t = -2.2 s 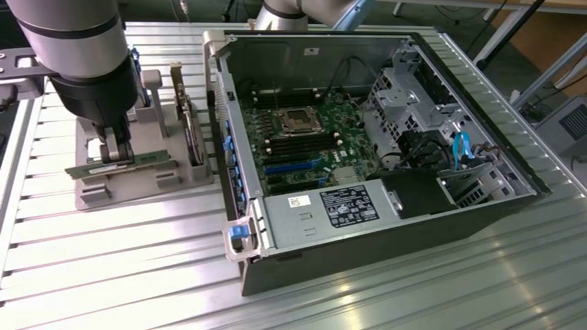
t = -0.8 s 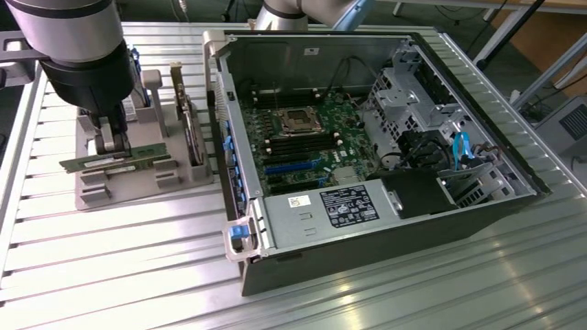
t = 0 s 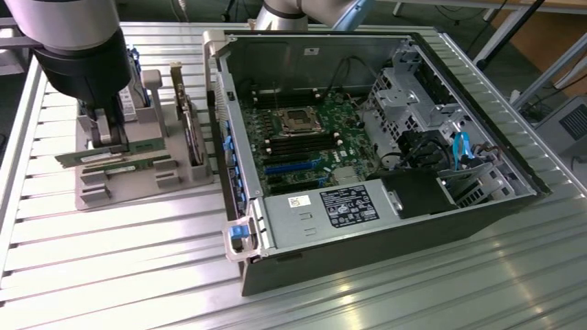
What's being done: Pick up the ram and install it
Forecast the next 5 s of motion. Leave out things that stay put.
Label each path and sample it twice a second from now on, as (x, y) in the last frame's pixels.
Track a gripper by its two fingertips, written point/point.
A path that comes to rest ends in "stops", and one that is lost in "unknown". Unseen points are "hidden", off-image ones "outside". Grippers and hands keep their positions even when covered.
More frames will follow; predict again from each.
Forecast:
green RAM stick: (112, 152) (110, 149) (108, 145) (107, 142) (105, 139) (104, 136) (102, 133) (101, 130) (98, 126) (96, 122) (94, 118)
robot gripper: (119, 150)/(117, 146) (117, 147)/(116, 142) (116, 143)/(114, 139) (114, 140)/(112, 135) (113, 137)/(111, 132) (111, 134)/(110, 129) (110, 131)/(108, 126) (109, 128)/(107, 123) (107, 124)/(105, 119) (105, 120)/(104, 115) (103, 115)/(102, 111)

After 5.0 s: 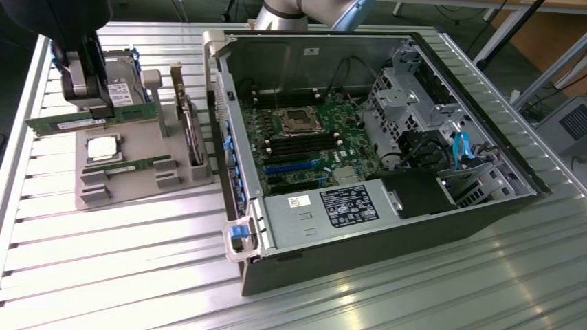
green RAM stick: (94, 118) (91, 113) (87, 107) (83, 101) (78, 94) (75, 90) (78, 88) (84, 87) (96, 87) (107, 86) (120, 86)
robot gripper: (103, 115)/(102, 111) (100, 110)/(99, 105) (97, 104)/(96, 99) (94, 97)/(93, 92) (90, 90)/(89, 85) (88, 85)/(87, 81) (90, 84)/(89, 79) (95, 83)/(94, 79) (107, 83)/(106, 78) (119, 83)/(118, 78) (132, 82)/(131, 78)

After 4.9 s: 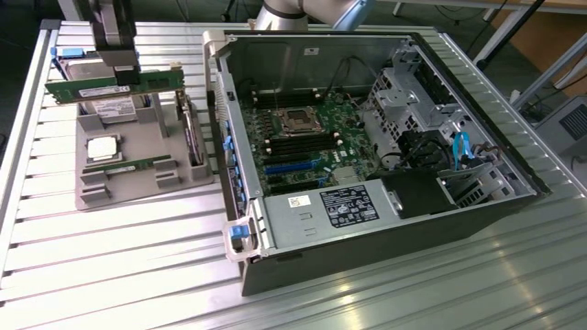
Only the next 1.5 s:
green RAM stick: (116, 86) (132, 86) (147, 86) (163, 85)
robot gripper: (128, 82)/(127, 78) (144, 82)/(143, 78) (160, 82)/(159, 77) (176, 82)/(175, 77)

